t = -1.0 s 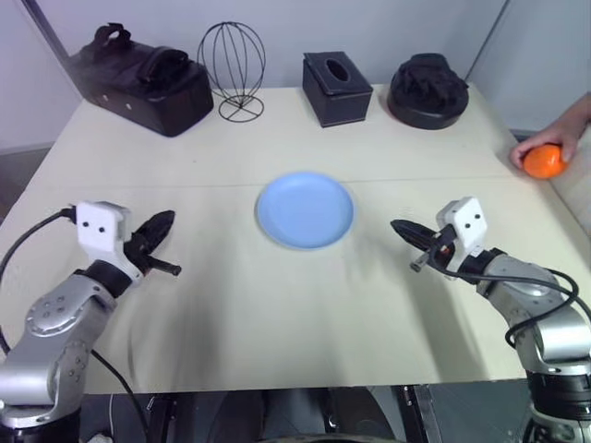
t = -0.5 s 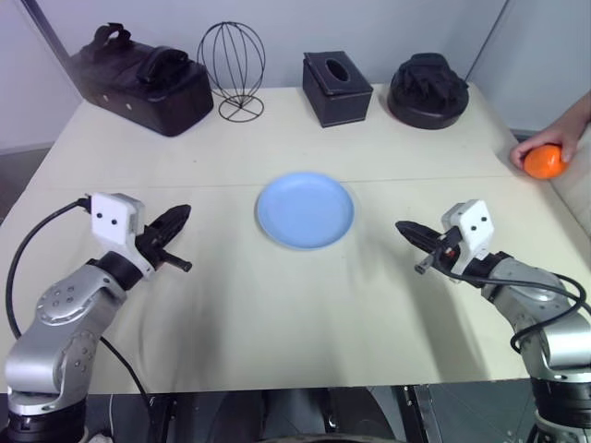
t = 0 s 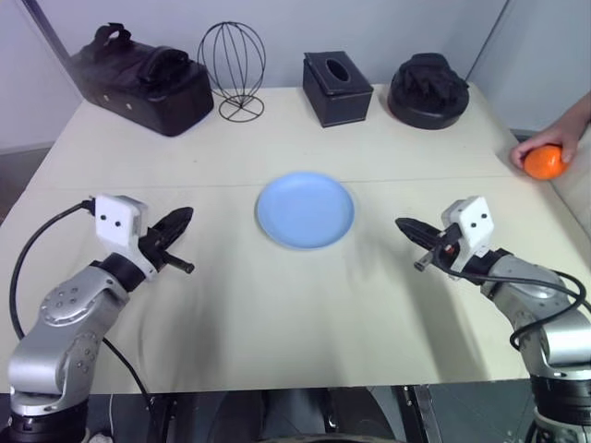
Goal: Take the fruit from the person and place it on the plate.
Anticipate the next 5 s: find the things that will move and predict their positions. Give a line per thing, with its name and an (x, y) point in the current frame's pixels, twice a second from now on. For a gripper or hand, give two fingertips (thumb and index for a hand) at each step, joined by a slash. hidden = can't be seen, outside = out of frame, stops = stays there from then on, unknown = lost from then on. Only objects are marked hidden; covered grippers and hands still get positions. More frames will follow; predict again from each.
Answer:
orange fruit: (545, 161) (421, 120) (297, 80) (280, 105) (281, 99) (278, 96) (279, 98) (279, 96) (297, 175) (300, 201) (293, 200)
left gripper: (190, 207)/(193, 209) (190, 208)/(193, 210) (190, 209)/(193, 211) (184, 186)/(187, 188) (188, 186)/(192, 188) (192, 186)/(196, 189) (192, 186)/(196, 188) (191, 186)/(195, 188) (193, 188)/(197, 191) (203, 201)/(206, 204) (206, 207)/(209, 210)
right gripper: (395, 221)/(398, 219) (394, 218)/(397, 215) (392, 214)/(395, 211) (338, 184)/(371, 150) (296, 161)/(328, 120) (266, 128)/(301, 87) (251, 114)/(292, 74) (254, 108)/(290, 73) (278, 185)/(305, 157) (283, 211)/(308, 187) (288, 215)/(314, 189)
person's hand: (565, 161)/(520, 167) (434, 113)/(394, 125) (302, 66)/(269, 82) (281, 93)/(249, 104) (283, 86)/(248, 101) (281, 80)/(245, 100) (282, 83)/(244, 103) (281, 80)/(244, 101) (510, 133)/(487, 134) outside outside

